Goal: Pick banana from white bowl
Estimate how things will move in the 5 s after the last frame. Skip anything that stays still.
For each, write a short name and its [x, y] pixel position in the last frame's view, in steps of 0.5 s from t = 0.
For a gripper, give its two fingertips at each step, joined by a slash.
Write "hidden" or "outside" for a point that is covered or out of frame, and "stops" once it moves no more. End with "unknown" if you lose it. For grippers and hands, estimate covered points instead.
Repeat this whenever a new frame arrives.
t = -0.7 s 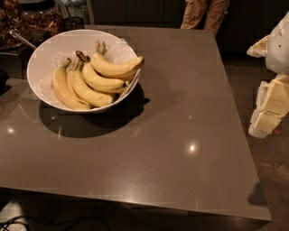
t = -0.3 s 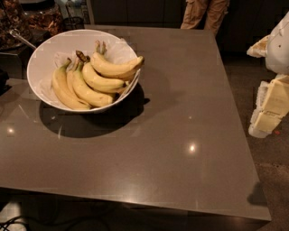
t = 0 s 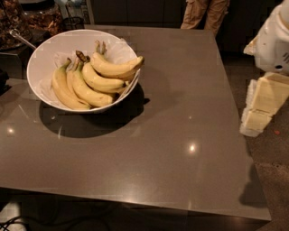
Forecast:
robot gripper: [249, 133]/[245, 51] [204, 112]/[198, 34] [183, 101]/[182, 26] [165, 92]/[172, 21] [133, 78]/[144, 15] [112, 69]/[125, 12] [107, 66]/[122, 18] [102, 63]/[117, 28] [96, 64]/[111, 37] [92, 66]/[107, 44] [95, 69]/[109, 49]

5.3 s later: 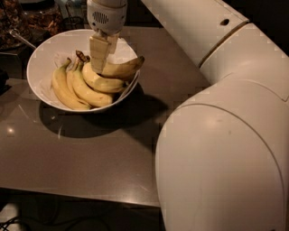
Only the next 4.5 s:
yellow banana: [116, 67] [116, 67] [116, 67] [116, 67] [116, 67] [116, 66] [116, 60] [118, 52] [124, 48] [125, 56]
robot gripper: [97, 71]/[111, 52] [103, 73]/[120, 54] [108, 74]/[126, 55] [106, 76]/[122, 58] [106, 77]/[120, 60] [107, 77]/[118, 62] [110, 71]/[119, 56] [116, 65]/[124, 48] [127, 63]/[130, 44] [131, 72]/[133, 51]

